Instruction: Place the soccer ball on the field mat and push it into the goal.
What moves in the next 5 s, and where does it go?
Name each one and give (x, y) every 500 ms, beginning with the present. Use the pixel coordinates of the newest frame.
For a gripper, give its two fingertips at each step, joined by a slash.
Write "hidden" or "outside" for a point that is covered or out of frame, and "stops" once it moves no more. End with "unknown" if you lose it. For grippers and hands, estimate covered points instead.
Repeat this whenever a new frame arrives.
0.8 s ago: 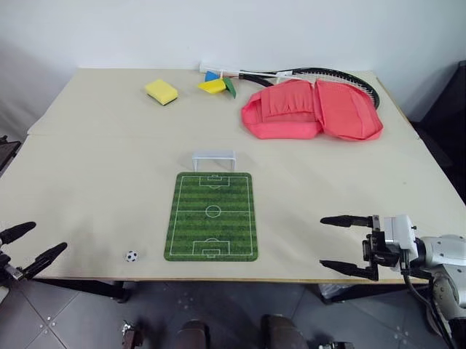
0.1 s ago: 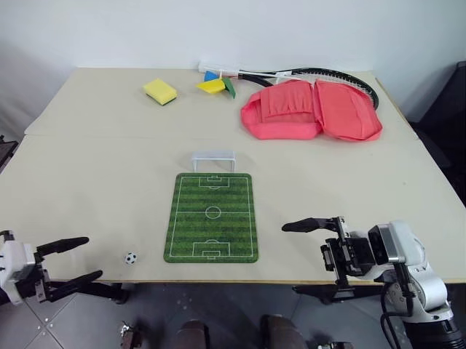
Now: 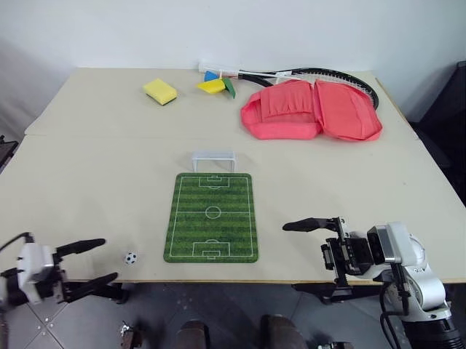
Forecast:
small black and white soccer ball: (131, 257) (162, 244) (193, 232) (209, 243) (213, 245) (212, 245) (210, 245) (212, 244) (212, 244) (208, 208) (204, 164)
left gripper: (106, 241)/(118, 275) (153, 233)/(160, 258) (201, 225)/(203, 241) (219, 237)/(220, 251) (221, 239)/(223, 252) (202, 228)/(206, 247) (176, 213)/(184, 240) (177, 260)/(179, 269) (206, 256)/(207, 261) (186, 240)/(188, 244) (152, 224)/(156, 228)
right gripper: (282, 228)/(291, 286) (293, 223)/(298, 277) (304, 218)/(304, 268) (308, 222)/(305, 270) (309, 228)/(304, 276) (313, 231)/(309, 278) (317, 233)/(312, 278) (314, 232)/(311, 278) (310, 234)/(307, 281) (303, 220)/(296, 264) (296, 203)/(283, 242)

